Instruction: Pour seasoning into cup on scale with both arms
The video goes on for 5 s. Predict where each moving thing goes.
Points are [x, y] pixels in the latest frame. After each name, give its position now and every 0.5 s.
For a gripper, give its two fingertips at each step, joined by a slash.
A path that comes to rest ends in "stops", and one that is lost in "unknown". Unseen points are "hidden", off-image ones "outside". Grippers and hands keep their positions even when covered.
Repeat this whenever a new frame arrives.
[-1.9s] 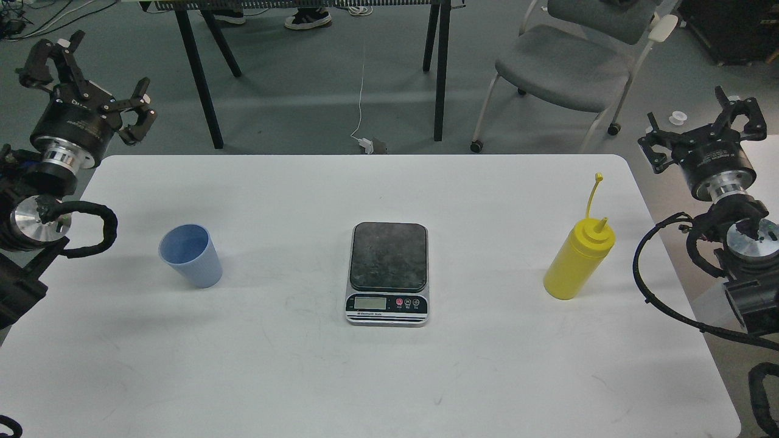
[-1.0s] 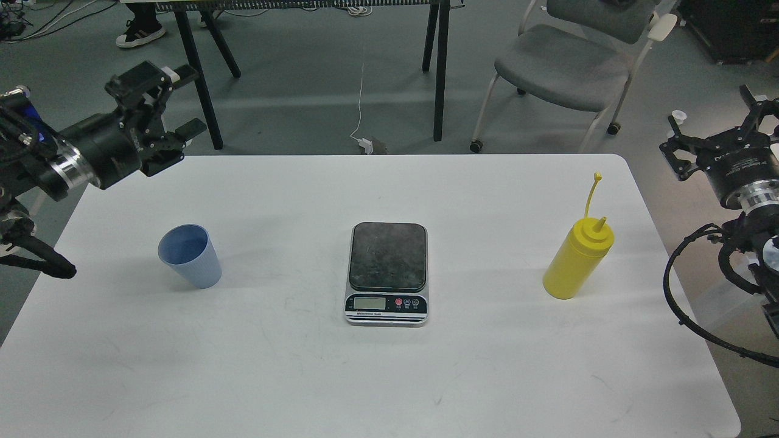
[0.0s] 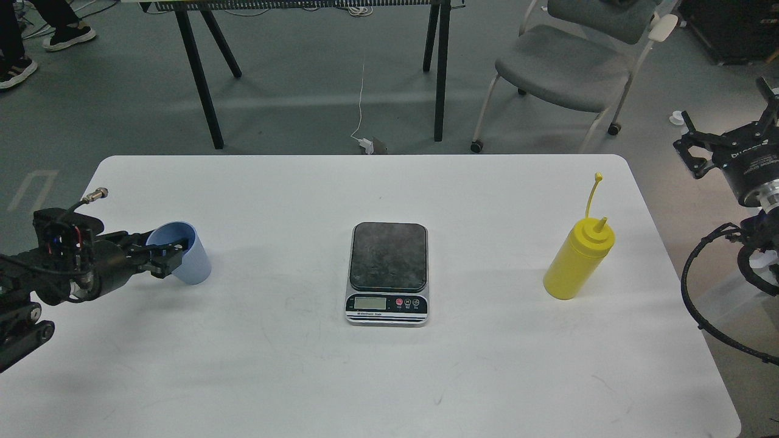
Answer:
blue cup: [179, 252] [243, 233] [308, 213] [372, 215] [383, 228] [390, 237] stops
robot's left gripper: [176, 244]/[172, 242] [186, 233]/[185, 233] [265, 196]/[265, 195] [381, 218]/[380, 216] [378, 230]/[369, 222] [403, 202]/[372, 184] [363, 40]/[358, 90] [196, 10]/[249, 55] [181, 24]/[236, 66] [188, 28]/[241, 71] [179, 26]/[232, 69]
robot's right gripper: [759, 81]/[689, 111] [762, 94]/[694, 123] outside/[717, 125] outside/[731, 122] outside/[737, 119] outside/[747, 121] outside/[777, 177] [730, 244]/[672, 273] [637, 286]/[585, 305] [621, 270]/[569, 284] [594, 249]/[548, 262]

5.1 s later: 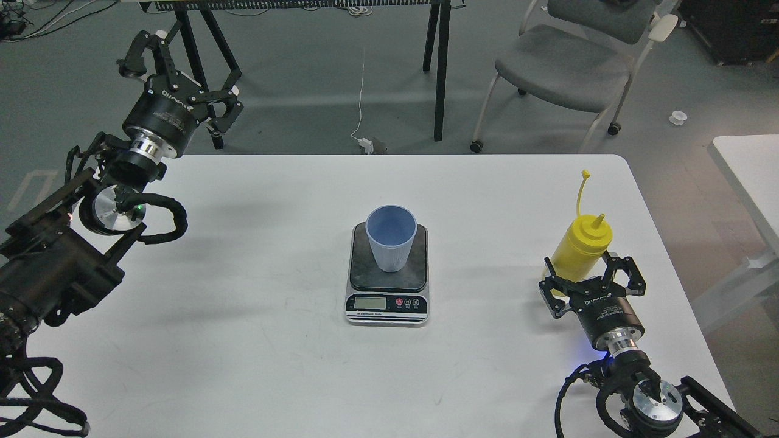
yellow squeeze bottle: [578, 254] [572, 208] [513, 103] [440, 106] [391, 133] [369, 153] [418, 134] [505, 104] [551, 152] [570, 206] [571, 250]
robot's left gripper: [183, 27]/[236, 70] [185, 26]/[237, 70] [178, 27]/[230, 71] [156, 32]/[214, 71] [147, 37]/[205, 74] [150, 41]/[207, 78] [147, 39]/[205, 77] [153, 40]/[210, 77] [152, 47]/[209, 83] [150, 61]/[207, 95] [144, 61]/[201, 96]
robot's right gripper: [594, 243]/[555, 253] [584, 207]/[557, 215] [518, 83]/[500, 108] [420, 95]/[430, 112] [373, 136]/[392, 131] [347, 166]/[366, 155] [376, 123]/[395, 117] [501, 84]/[500, 107] [558, 133]/[537, 156] [580, 195]/[552, 207] [581, 241]/[553, 250]

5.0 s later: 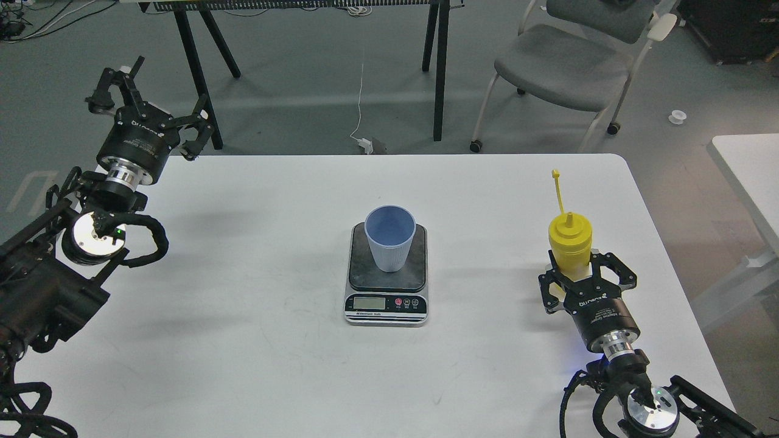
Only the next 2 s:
yellow squeeze bottle: [571, 249] [581, 259] [601, 274] stops
robot's left gripper: [145, 62]/[202, 96] [140, 57]/[198, 93] [140, 57]/[198, 92] [142, 59]/[200, 94] [125, 62]/[185, 95]
robot's right gripper: [581, 241]/[553, 250] [604, 247]/[554, 264] [624, 271]/[572, 289] [678, 302]/[624, 322] outside/[728, 175]

